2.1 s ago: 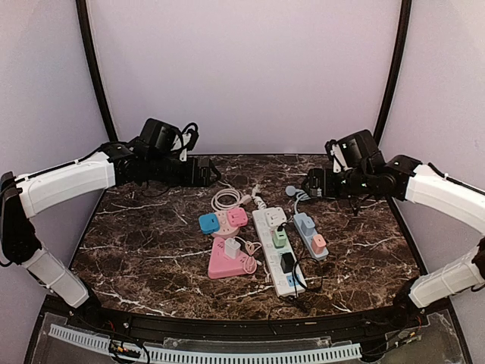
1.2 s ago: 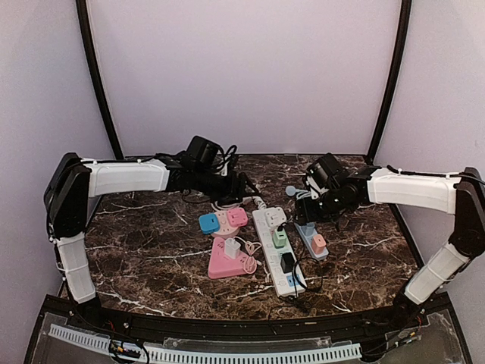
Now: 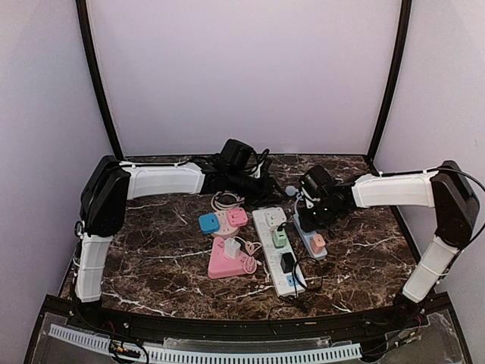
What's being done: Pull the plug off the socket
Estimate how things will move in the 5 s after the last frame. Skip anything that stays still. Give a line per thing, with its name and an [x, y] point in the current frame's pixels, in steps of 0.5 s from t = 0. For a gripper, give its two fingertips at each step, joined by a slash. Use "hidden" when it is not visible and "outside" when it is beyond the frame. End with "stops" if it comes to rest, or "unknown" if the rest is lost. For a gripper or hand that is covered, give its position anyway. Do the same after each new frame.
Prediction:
robot's left gripper: [282, 202]/[287, 198] [283, 204]/[288, 201] [291, 206]/[295, 204] [295, 206]/[299, 205] [303, 216]/[306, 216] [308, 218]/[309, 218] [306, 224]/[306, 224] stops
robot's right gripper: [302, 226]/[310, 224] [299, 227]/[306, 225] [295, 224]/[310, 221] [302, 222]/[319, 219] [307, 234]/[321, 233] [306, 245]/[320, 244] [307, 241]/[315, 239] [305, 242]/[317, 239] [307, 246]/[317, 244] [307, 236]/[313, 235] [306, 238]/[320, 235]

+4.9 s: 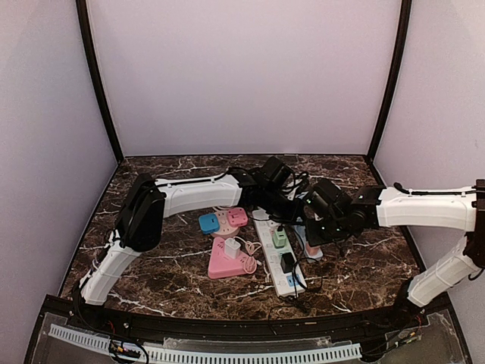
salmon pink plug: [312, 245] hidden hidden hidden hidden [314, 243] [318, 229] [336, 220] [343, 221] [343, 226] [343, 226]
robot's right gripper: [307, 237]/[318, 234] [307, 247]/[318, 244] [310, 243]/[318, 241] [310, 245]/[317, 243] [310, 244]/[318, 242] [312, 241]/[320, 239] [313, 225]/[321, 224] [336, 215]/[342, 217] [342, 217]/[347, 220] [343, 216]/[356, 224] [323, 210]/[340, 214]

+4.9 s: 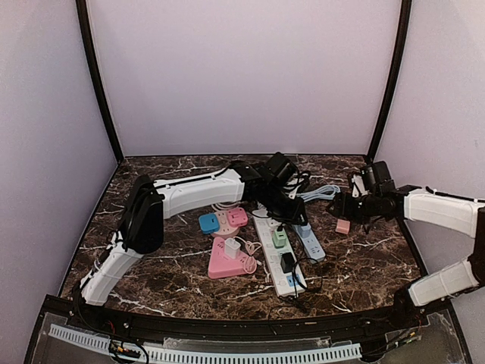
light blue power strip: [308, 238] [308, 238] [308, 238] [308, 239] [309, 242] [313, 245] [314, 246] [316, 231] [316, 216] [311, 213] [308, 211]
light blue plug: [304, 230] [304, 230] hidden hidden hidden hidden hidden hidden [316, 204] [311, 201] [308, 198]
robot's left gripper: [301, 223]/[306, 224] [286, 217]/[293, 218] [293, 205]/[298, 205] [298, 219]/[301, 219] [301, 222]/[303, 223] [303, 224]/[305, 225] [303, 224]/[305, 225] [295, 203]/[301, 202] [292, 193]/[303, 189] [294, 204]/[304, 198] [297, 195]/[303, 190]
robot's right gripper: [328, 209]/[344, 214] [301, 220]/[319, 219] [299, 226]/[307, 224] [298, 226]/[306, 225] [301, 228]/[308, 227] [305, 230]/[312, 228] [306, 230]/[313, 229] [310, 218]/[317, 217] [311, 201]/[318, 200] [305, 197]/[312, 197] [303, 193]/[310, 192]

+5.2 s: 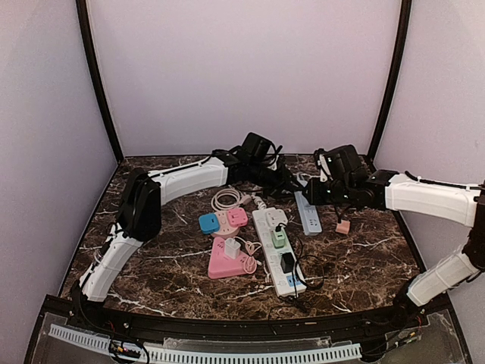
light blue power strip: [307, 210] [311, 208] [316, 208] [313, 211] [298, 210] [294, 215] [297, 222] stops
light blue plug: [308, 197] [312, 194] [318, 194] [321, 194] [324, 187] [329, 189] [334, 202] [336, 206] [338, 210] [336, 215] [336, 215]
robot's left gripper: [297, 195]/[303, 190] [300, 192]/[306, 188] [305, 192]/[310, 188] [308, 193]/[313, 189] [284, 200]/[289, 196] [292, 207]/[299, 202] [288, 208]/[302, 201] [284, 197]/[301, 191] [278, 189]/[295, 185] [262, 191]/[279, 187] [255, 197]/[270, 193]
robot's right gripper: [303, 192]/[310, 192] [310, 190]/[317, 190] [313, 190]/[320, 191] [318, 191]/[325, 192] [316, 179]/[323, 180] [327, 182]/[334, 184] [331, 196]/[337, 198] [334, 198]/[339, 201] [337, 203]/[344, 208] [339, 200]/[350, 208] [301, 198]/[316, 201]

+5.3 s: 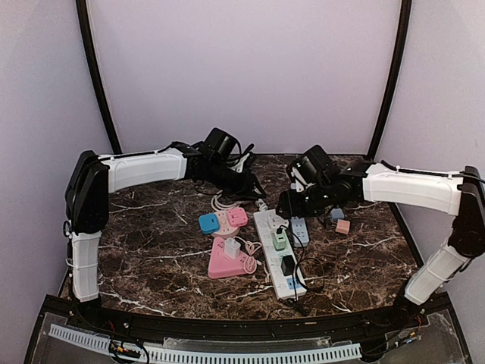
green plug with black cable: [279, 240] [279, 240] [279, 240] [279, 240] [279, 240] [279, 240] [279, 237] [294, 223] [325, 217] [336, 228] [344, 233]
robot's left gripper: [258, 198]/[265, 196] [271, 205]/[272, 204] [276, 215]/[276, 215] [274, 219]/[274, 219] stops
robot's right gripper: [277, 212]/[296, 211] [268, 234]/[286, 230] [271, 237]/[282, 234] [270, 237]/[282, 234] [272, 239]/[282, 237] [274, 239]/[281, 237] [275, 233]/[282, 232] [288, 222]/[295, 221] [324, 207]/[331, 208] [333, 223]/[339, 226] [341, 232]/[345, 236]

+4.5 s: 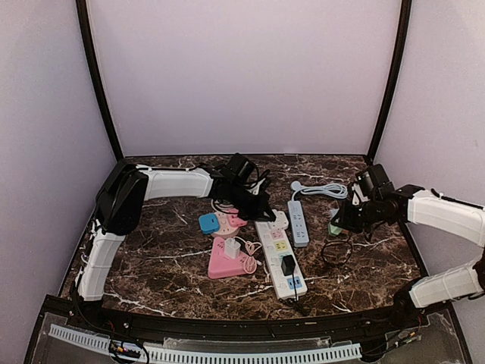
green plug with black cable: [336, 227] [343, 233] [346, 235] stops
robot's right gripper: [333, 222]/[339, 224] [340, 232]/[345, 236] [346, 225]/[353, 232] [349, 212]/[361, 223] [328, 212]/[343, 218] [285, 239]/[303, 238] [275, 265]/[293, 261] [282, 265]/[291, 263] [284, 263]/[292, 261] [292, 260]/[300, 259] [288, 263]/[296, 260]

